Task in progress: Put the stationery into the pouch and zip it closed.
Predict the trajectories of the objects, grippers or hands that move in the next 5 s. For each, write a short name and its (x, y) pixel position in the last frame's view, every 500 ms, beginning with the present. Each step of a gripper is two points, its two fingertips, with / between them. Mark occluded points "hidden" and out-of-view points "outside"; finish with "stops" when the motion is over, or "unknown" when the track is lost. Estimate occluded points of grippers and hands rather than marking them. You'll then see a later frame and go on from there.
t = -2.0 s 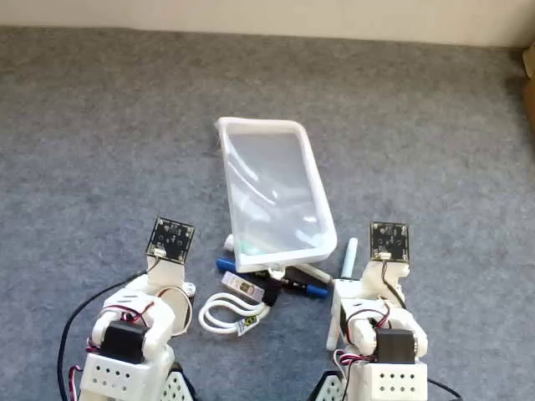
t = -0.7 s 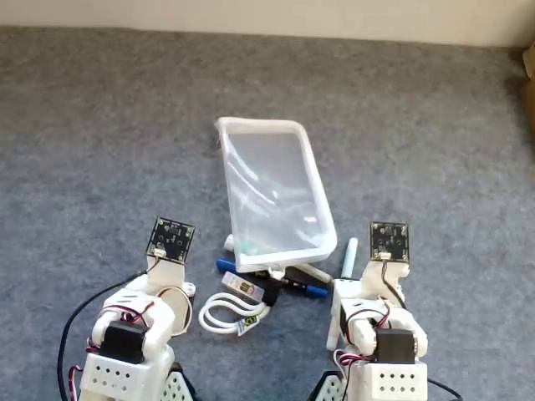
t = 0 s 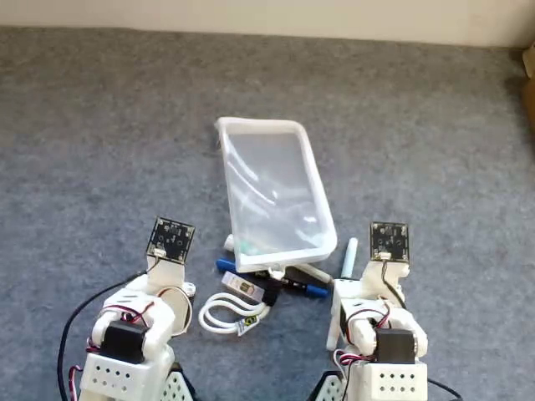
right gripper: (351, 286)/(358, 286) (351, 286)/(358, 286) (351, 286)/(358, 286) (351, 286)/(358, 286) (327, 280)/(341, 277) (297, 273)/(320, 267) (272, 271)/(301, 262) (263, 287)/(292, 279) (262, 294)/(282, 288) (265, 289)/(277, 285) (264, 279)/(276, 275)

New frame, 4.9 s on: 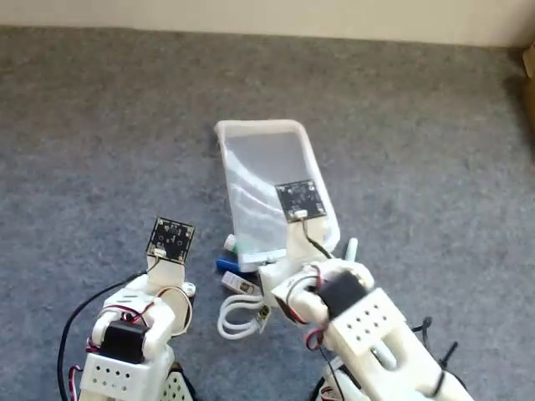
translucent white zipper pouch: (275, 195) (276, 193) (278, 190) (274, 181) (275, 177) (275, 177) (275, 177) (275, 176) (273, 173) (258, 170) (246, 168)
coiled white cable: (247, 310) (244, 302) (241, 293) (236, 272) (242, 271) (243, 271) (244, 272) (245, 274) (246, 276) (265, 287) (281, 283)
left gripper: (174, 282)/(181, 284) (174, 282)/(181, 284) (174, 282)/(181, 284) (174, 282)/(181, 284) (181, 269)/(189, 272) (170, 237)/(196, 243) (173, 225)/(236, 240) (194, 213)/(247, 231) (195, 217)/(243, 228) (191, 212)/(207, 215) (182, 209)/(191, 211)
right gripper: (265, 282)/(277, 278) (262, 268)/(275, 264) (260, 253)/(273, 250) (252, 231)/(265, 230) (249, 232)/(262, 227) (249, 232)/(262, 227) (249, 233)/(262, 228) (249, 234)/(262, 229) (249, 236)/(262, 231) (257, 234)/(268, 228) (278, 228)/(288, 223)

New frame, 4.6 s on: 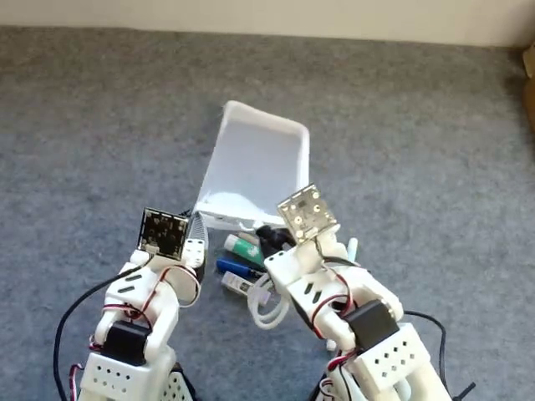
translucent white zipper pouch: (254, 169) (244, 168) (234, 166) (232, 166) (232, 166) (232, 166) (232, 166) (233, 165) (235, 164) (242, 165) (249, 171)
coiled white cable: (270, 289) (284, 282) (298, 275) (301, 273) (301, 273) (297, 277) (284, 286) (288, 282) (292, 272) (295, 265) (290, 271)
left gripper: (190, 211)/(198, 212) (181, 209)/(189, 210) (172, 207)/(179, 208) (170, 206)/(177, 208) (170, 206)/(177, 208) (170, 206)/(177, 208) (170, 206)/(177, 208) (174, 207)/(181, 208) (175, 207)/(183, 208) (174, 207)/(199, 212) (173, 206)/(204, 216)
right gripper: (259, 233)/(269, 227) (283, 227)/(293, 222) (307, 220)/(316, 216) (281, 235)/(290, 231) (268, 254)/(287, 242) (264, 255)/(283, 244) (263, 252)/(276, 245) (277, 242)/(289, 236) (286, 231)/(298, 225) (294, 223)/(306, 218) (287, 231)/(300, 224)

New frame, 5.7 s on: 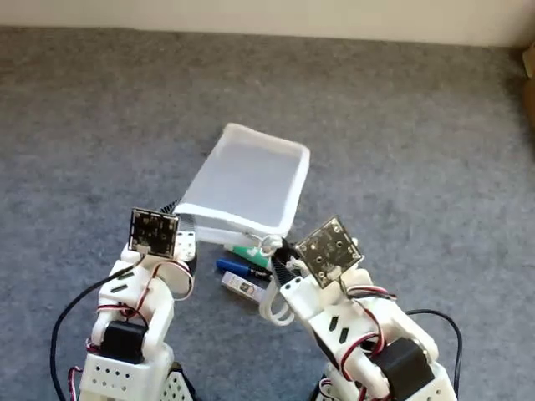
translucent white zipper pouch: (245, 187) (227, 192) (209, 196) (190, 198) (170, 199) (150, 199) (129, 199) (125, 199) (125, 200) (125, 199) (141, 200)
coiled white cable: (279, 287) (270, 286) (260, 285) (240, 283) (217, 280) (193, 277) (169, 274) (176, 277) (173, 279) (174, 275) (180, 270)
green and white glue stick: (256, 254) (256, 254) (256, 254) (256, 254) hidden hidden hidden hidden hidden (245, 261) (258, 240)
blue and black marker: (272, 278) (272, 278) (272, 278) (272, 278) (272, 278) (272, 278) (272, 278) (272, 278) (269, 280) (265, 287) (265, 287)
left gripper: (180, 200)/(186, 211) (162, 210)/(170, 217) (143, 219)/(153, 222) (123, 217)/(132, 220) (107, 219)/(116, 220) (93, 221)/(101, 221) (78, 223)/(87, 222) (75, 223)/(84, 222) (75, 223)/(84, 222) (75, 224)/(84, 223) (85, 212)/(93, 211)
right gripper: (273, 252)/(284, 242) (278, 249)/(309, 229) (282, 247)/(327, 221) (278, 255)/(318, 235) (265, 258)/(301, 237) (251, 261)/(283, 237) (237, 263)/(265, 237) (236, 266)/(263, 239) (237, 269)/(260, 245) (237, 267)/(250, 252) (249, 243)/(265, 232)

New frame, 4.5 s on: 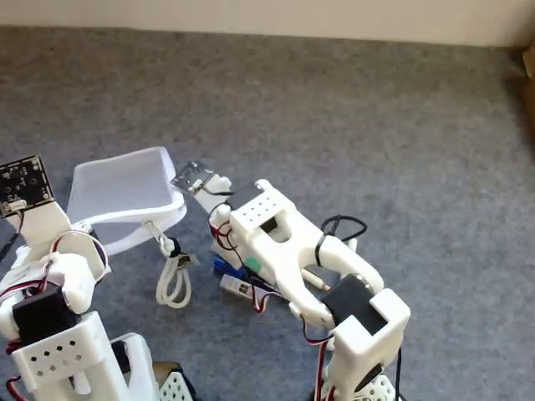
translucent white zipper pouch: (125, 199) (141, 200) (157, 201) (163, 184) (160, 174) (160, 174) (160, 174) (160, 174) (161, 174) (161, 177) (162, 180)
coiled white cable: (174, 275) (180, 270) (187, 264) (200, 240) (189, 229) (187, 229) (185, 229) (185, 229) (184, 230) (183, 234) (181, 234)
green and white glue stick: (245, 261) (258, 240) (271, 220) (285, 201) (285, 179) (259, 163) (195, 171) (159, 157) (139, 159) (143, 173) (150, 182)
left gripper: (75, 224)/(84, 223) (85, 212)/(93, 211) (95, 200)/(103, 199) (100, 175)/(108, 174) (99, 165)/(107, 163) stops
right gripper: (237, 267)/(250, 252) (249, 243)/(265, 232) (261, 220)/(280, 213) (270, 195)/(293, 191) (272, 175)/(294, 173) (244, 165)/(272, 158) (178, 177)/(209, 153) (140, 162)/(166, 137) (121, 166)/(144, 143) (127, 179)/(148, 157) (135, 188)/(155, 167)

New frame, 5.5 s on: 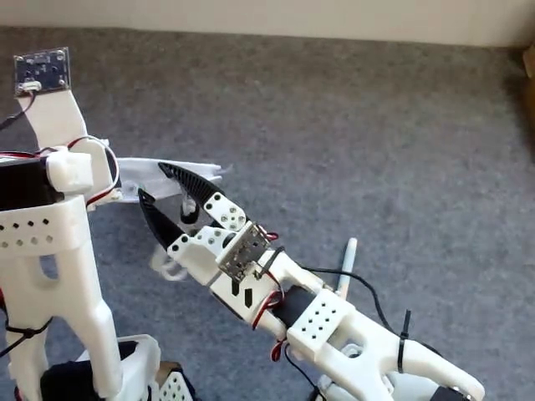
coiled white cable: (176, 245) (195, 248) (197, 245) (197, 240) (198, 239) (198, 237) stops
pastel blue and white pen: (342, 294) (342, 294) (342, 294) (342, 294) (342, 294) (342, 294) (342, 294) (341, 293) (340, 293) (338, 279) (335, 266)
right gripper: (140, 190)/(159, 164) (142, 192)/(161, 167) (169, 191)/(188, 168) (231, 181)/(252, 167) (264, 195)/(289, 185) (298, 208)/(326, 204) (325, 222)/(355, 222) (330, 235)/(356, 235) (336, 248)/(356, 249) (338, 240)/(354, 242) (339, 227)/(352, 229)

